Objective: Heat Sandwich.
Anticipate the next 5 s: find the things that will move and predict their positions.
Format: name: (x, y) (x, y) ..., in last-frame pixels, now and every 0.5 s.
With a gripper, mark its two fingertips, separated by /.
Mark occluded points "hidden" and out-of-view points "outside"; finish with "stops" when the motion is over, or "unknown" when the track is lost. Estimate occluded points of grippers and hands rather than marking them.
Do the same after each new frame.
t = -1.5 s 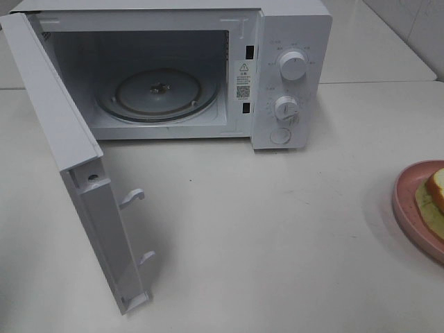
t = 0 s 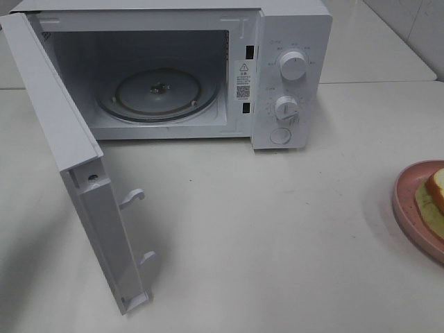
white microwave door: (72, 152) (79, 149) (116, 130) (134, 114) (142, 100) (142, 95) (143, 90) (144, 85) stops
black robot gripper: outside (45, 126)/(48, 130) (95, 117)/(98, 122) (140, 97)/(144, 101) (166, 75)/(170, 79) (185, 72)/(189, 76) (204, 69)/(208, 73) (223, 67)/(228, 69) (209, 71)/(213, 74) (187, 108)/(192, 112) (165, 146)/(170, 151)

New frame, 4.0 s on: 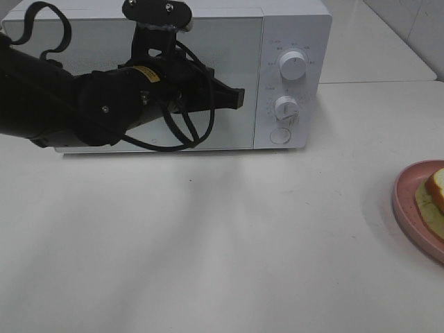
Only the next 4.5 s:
black robot gripper: (209, 71)/(213, 74) (187, 108)/(192, 112) (165, 146)/(170, 151) outside outside outside outside outside outside outside

